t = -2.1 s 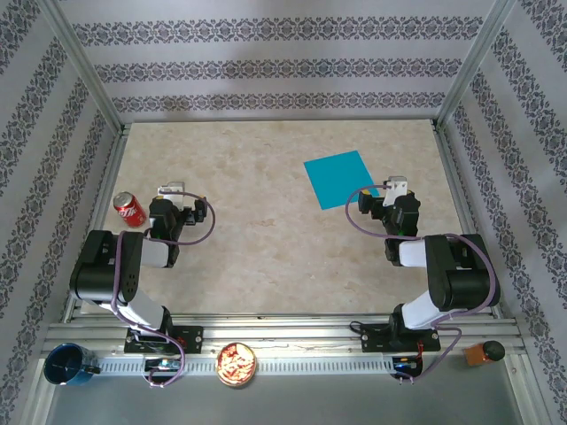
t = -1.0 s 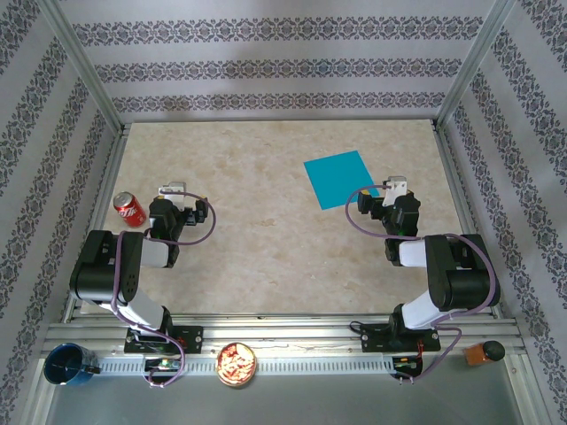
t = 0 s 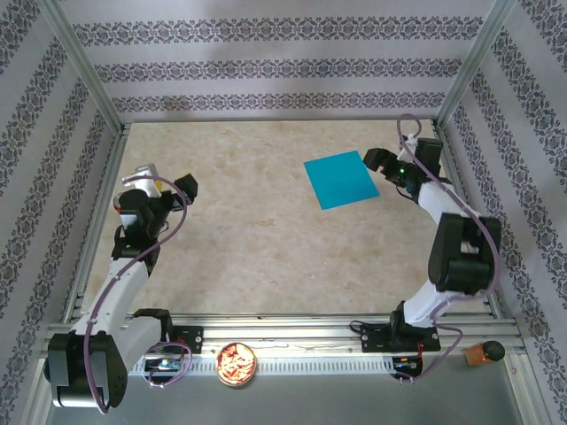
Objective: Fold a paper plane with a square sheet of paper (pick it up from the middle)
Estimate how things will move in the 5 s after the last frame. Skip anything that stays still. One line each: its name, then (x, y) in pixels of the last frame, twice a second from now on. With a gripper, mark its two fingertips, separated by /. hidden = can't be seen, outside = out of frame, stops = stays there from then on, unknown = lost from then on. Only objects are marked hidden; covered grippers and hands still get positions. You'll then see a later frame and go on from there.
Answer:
teal square paper sheet: (341, 180) (341, 180) (341, 180) (328, 196) (310, 232) (310, 231) (301, 234) (285, 240) (281, 242) stops
robot's left gripper: (161, 182)/(189, 175) (182, 205)/(205, 191) (181, 217)/(205, 202) (194, 228)/(215, 213) (206, 238)/(227, 225) (216, 239)/(236, 228) (215, 241)/(236, 230) (219, 233)/(240, 221) (246, 233)/(272, 228) (270, 232)/(297, 233) (268, 235)/(297, 237)
robot's right gripper: (365, 157)/(382, 167) (343, 167)/(357, 179) (340, 179)/(356, 189) (321, 203)/(341, 209) (297, 241)/(321, 245) (306, 226)/(328, 232) (301, 233)/(322, 240) (279, 239)/(299, 250) (304, 224)/(322, 239) (331, 232)/(349, 250) (334, 233)/(352, 252)

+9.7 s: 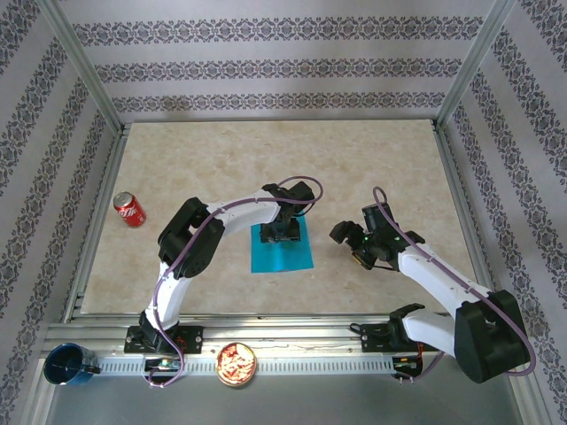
teal square paper sheet: (281, 242) (281, 241) (281, 241) (281, 241) (287, 240) (297, 235) (305, 233) (302, 241) (299, 241) (297, 243) (293, 244)
robot's left gripper: (271, 240)/(290, 240) (273, 240)/(287, 240) (276, 239)/(285, 239) (278, 239)/(286, 239) (283, 241)/(290, 241) (296, 230)/(303, 229) (296, 231)/(302, 229) (295, 240)/(301, 237) (290, 241)/(298, 238) (283, 244)/(296, 239) (277, 244)/(290, 240)
robot's right gripper: (334, 237)/(353, 254) (335, 235)/(353, 253) (336, 235)/(354, 253) (336, 234)/(355, 252) (336, 234)/(355, 252) (336, 230)/(355, 247) (330, 216)/(347, 228) (318, 222)/(335, 234) (313, 229)/(330, 240) (312, 232)/(328, 243) (306, 235)/(321, 244)

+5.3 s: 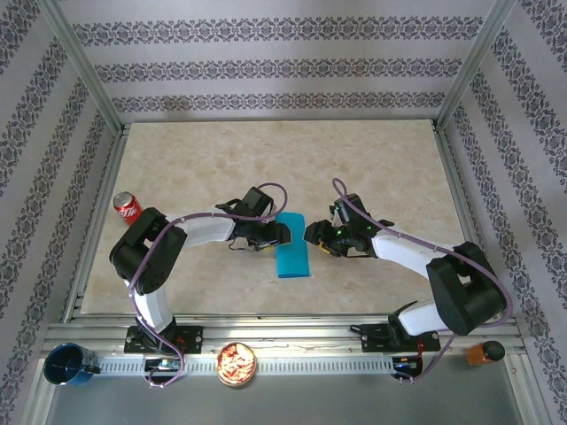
robot's right gripper: (305, 238)/(318, 245) (304, 238)/(314, 244) (303, 240)/(313, 244) (312, 241)/(316, 243) (318, 240)/(322, 242) (312, 239)/(316, 241) stops

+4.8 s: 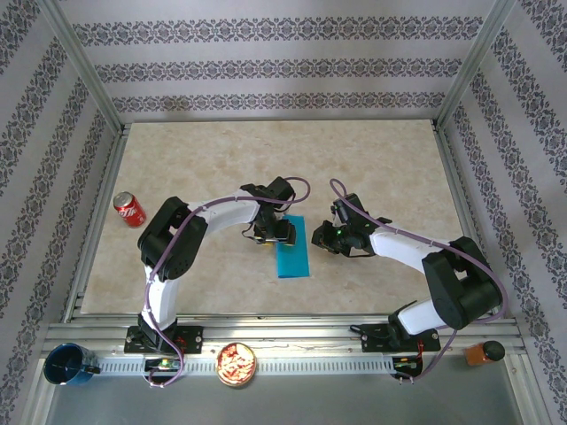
robot's left gripper: (273, 244)/(289, 244) (273, 244)/(289, 244) (273, 244)/(289, 244) (273, 244)/(289, 244) (273, 244)/(289, 244) (273, 243)/(290, 244) (270, 221)/(281, 218) (287, 230)/(288, 230) (282, 241)/(282, 240) (274, 247)/(274, 247) (284, 246)/(284, 246)
robot's right gripper: (313, 241)/(318, 243) (314, 241)/(318, 244) (312, 242)/(313, 242) (304, 245)/(304, 245) (299, 244)/(299, 245) stops

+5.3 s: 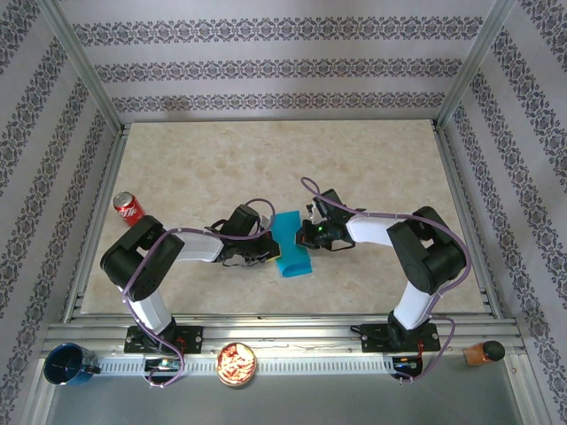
robot's left gripper: (280, 255)/(280, 255) (281, 251)/(281, 250) (280, 260)/(280, 260) (277, 258)/(277, 258) (286, 264)/(286, 264) (278, 272)/(278, 272) (287, 259)/(288, 258) (283, 277)/(283, 277) (280, 273)/(280, 273) (283, 243)/(283, 243) (281, 251)/(281, 251)

